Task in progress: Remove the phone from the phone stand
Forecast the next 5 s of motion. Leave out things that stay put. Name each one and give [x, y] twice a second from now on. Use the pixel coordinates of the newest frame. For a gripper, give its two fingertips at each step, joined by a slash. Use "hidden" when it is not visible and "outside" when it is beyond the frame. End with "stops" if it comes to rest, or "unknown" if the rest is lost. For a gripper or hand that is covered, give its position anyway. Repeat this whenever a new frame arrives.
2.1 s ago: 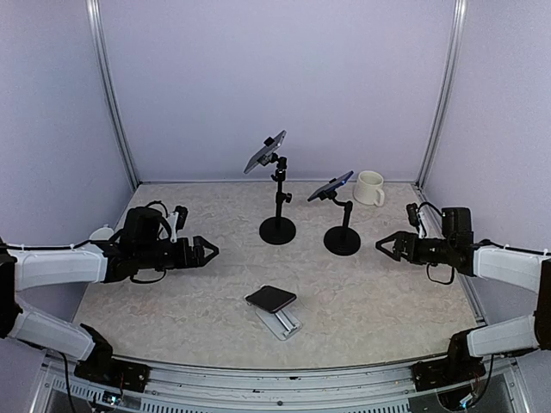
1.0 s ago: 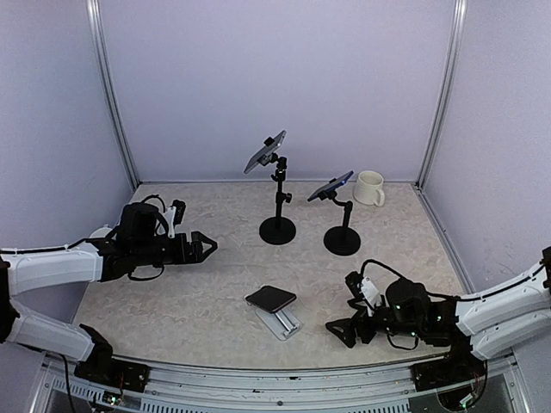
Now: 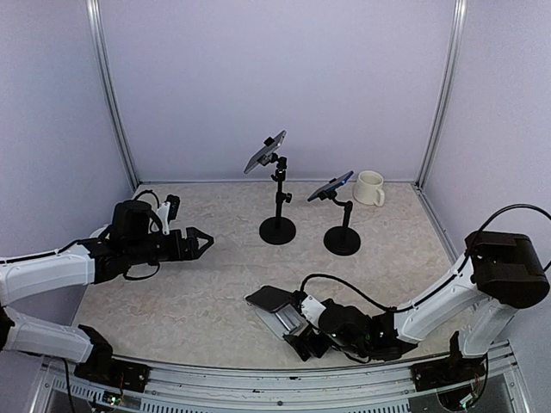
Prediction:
black phone: [271, 299] [273, 293] [278, 289] [278, 289] [278, 289] [278, 289] [279, 287] [276, 286] [273, 286] stops
silver folding phone stand: [278, 316] [280, 308] [282, 300] [282, 299] [282, 299] [282, 299] [282, 298] [279, 297] [275, 296] stops
robot's left gripper: [188, 243]/[212, 240] [189, 246]/[212, 243] [190, 245]/[214, 243] [192, 251]/[215, 251] [206, 259]/[229, 266] [208, 259]/[231, 269] [220, 270]/[242, 288] [250, 282]/[273, 307] [259, 282]/[280, 307] [260, 282]/[277, 301] [261, 278]/[277, 297]
robot's right gripper: [284, 339]/[309, 311] [297, 323]/[326, 301] [311, 302]/[336, 290] [309, 291]/[325, 282] [304, 288]/[321, 278] [307, 301]/[322, 292] [306, 292]/[316, 286] [297, 292]/[303, 285] [295, 291]/[300, 285] stops

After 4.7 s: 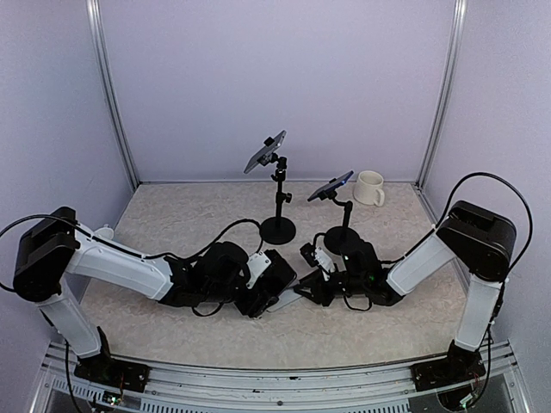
black phone: [272, 286] [270, 284] [269, 284] [269, 283] [269, 283] [272, 275] [266, 256] [212, 254] [173, 262] [173, 268] [174, 269]
robot's left gripper: [260, 281]/[276, 301] [264, 273]/[276, 287] [255, 265]/[277, 288] [257, 279]/[277, 302] [258, 280]/[273, 298] [261, 275]/[276, 293] [258, 259]/[276, 275] [202, 243]/[223, 248] [161, 267]/[183, 267] [162, 272]/[184, 272] [162, 269]/[192, 272]
robot's right gripper: [294, 290]/[299, 284] [290, 288]/[297, 278] [289, 288]/[297, 278] [290, 289]/[297, 280] [289, 289]/[296, 281] [289, 288]/[295, 280] [288, 288]/[296, 278] [289, 293]/[301, 277] [294, 295]/[306, 279] [295, 291]/[307, 274] [298, 288]/[310, 269]

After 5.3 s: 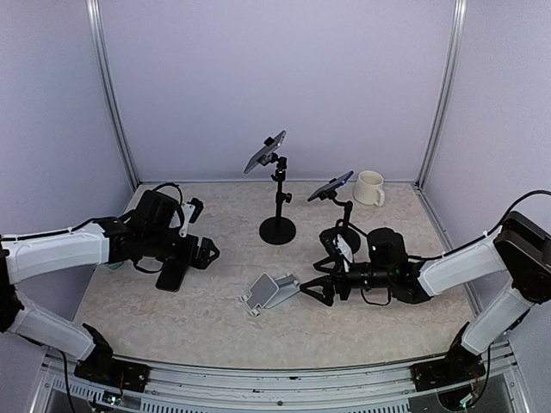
silver folding phone stand: [270, 293] [270, 293] [270, 293] [266, 290] [236, 266] [186, 224] [190, 224] stops
robot's left gripper: [189, 246]/[218, 255] [238, 268]/[261, 289] [259, 274]/[281, 296] [264, 278]/[279, 294] [225, 253]/[244, 263] [173, 216]/[193, 217] [183, 216]/[202, 218] [182, 219]/[205, 220] [176, 196]/[204, 196] [170, 175]/[200, 175] [169, 178]/[199, 178]
robot's right gripper: [301, 288]/[315, 267] [316, 291]/[330, 272] [321, 292]/[336, 273] [321, 292]/[336, 274] [322, 293]/[336, 275] [321, 294]/[335, 276] [322, 291]/[336, 272] [322, 268]/[337, 249] [319, 236]/[336, 215] [294, 172]/[314, 160] [286, 175]/[303, 167]

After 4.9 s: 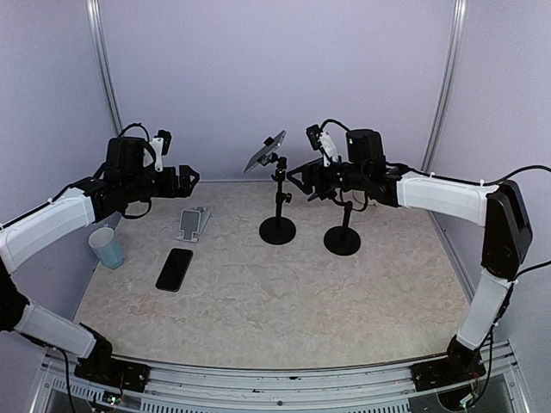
silver-edged phone: [265, 151] [265, 151] [265, 151] [266, 151] [267, 152] [269, 155] [278, 168] [300, 189] [302, 214] [298, 221] [300, 223]
tall black phone stand: [278, 199] [278, 199] [278, 199] [278, 199] [279, 199] [279, 204] [289, 222] [307, 245] [308, 263] [307, 268] [307, 269]
robot's left gripper: [169, 177]/[198, 177] [171, 179]/[200, 179] [172, 178]/[201, 179] [172, 179]/[202, 180] [173, 180]/[202, 181] [171, 180]/[200, 181] [172, 175]/[202, 176] [217, 187]/[242, 203] [252, 215]/[270, 244] [277, 225]/[295, 256] [293, 231]/[309, 259]
robot's right gripper: [288, 176]/[305, 168] [280, 169]/[296, 162] [276, 168]/[289, 163] [276, 167]/[285, 163] [276, 169]/[280, 166] [276, 172]/[280, 170] [285, 183]/[289, 180] [310, 210]/[311, 206] [310, 229]/[309, 223] [306, 236]/[304, 229] [306, 237]/[304, 231]

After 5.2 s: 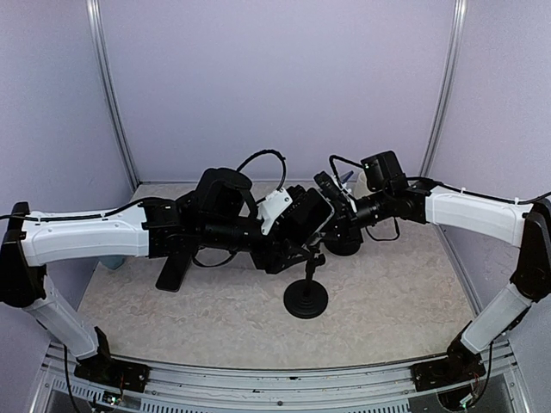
silver-edged phone: [300, 224] [298, 220] [303, 218] [308, 218] [309, 219] [309, 219] [308, 220] [315, 224] [335, 228] [260, 185] [229, 211]
robot's left gripper: [294, 232]/[309, 256] [288, 228]/[307, 249] [295, 226]/[317, 245] [298, 228]/[321, 247] [297, 229]/[321, 248] [296, 227]/[320, 245] [299, 231]/[321, 247] [303, 236]/[320, 252] [334, 244]/[349, 265] [269, 193]/[292, 198] [214, 235]/[240, 233]
robot's right gripper: [306, 238]/[304, 232] [311, 227]/[312, 209] [338, 232]/[342, 221] [327, 231]/[334, 228] [318, 233]/[323, 232] [321, 232]/[323, 231] [323, 234]/[326, 232] [326, 235]/[328, 233] [327, 231]/[330, 229] stops

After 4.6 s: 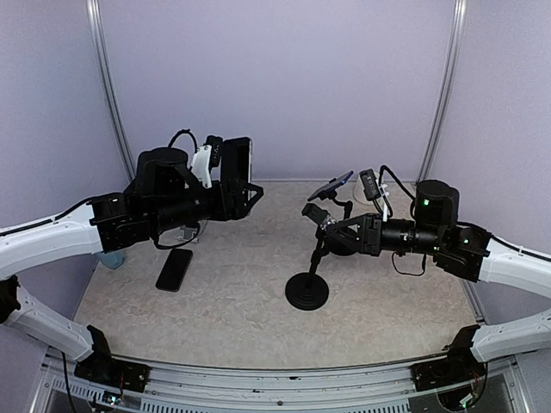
silver-edged phone: [236, 171] [226, 227] [226, 262] [227, 270] stops
robot's left gripper: [239, 193]/[262, 192] [214, 246]/[239, 243] [212, 271]/[238, 272] [215, 279]/[240, 279] [214, 280]/[240, 281] [214, 280]/[240, 281] [212, 276]/[246, 276] [232, 237]/[266, 246] [269, 239]/[294, 260] [296, 234]/[319, 256] [309, 223]/[331, 243]
robot's right gripper: [329, 229]/[332, 228] [329, 229]/[332, 228] [329, 229]/[332, 228] [329, 230]/[332, 228] [329, 230]/[332, 228] [329, 230]/[332, 228] [329, 229]/[332, 228] [328, 230]/[334, 228] [326, 234]/[336, 228] [342, 223]/[352, 216] [353, 216]/[364, 211]

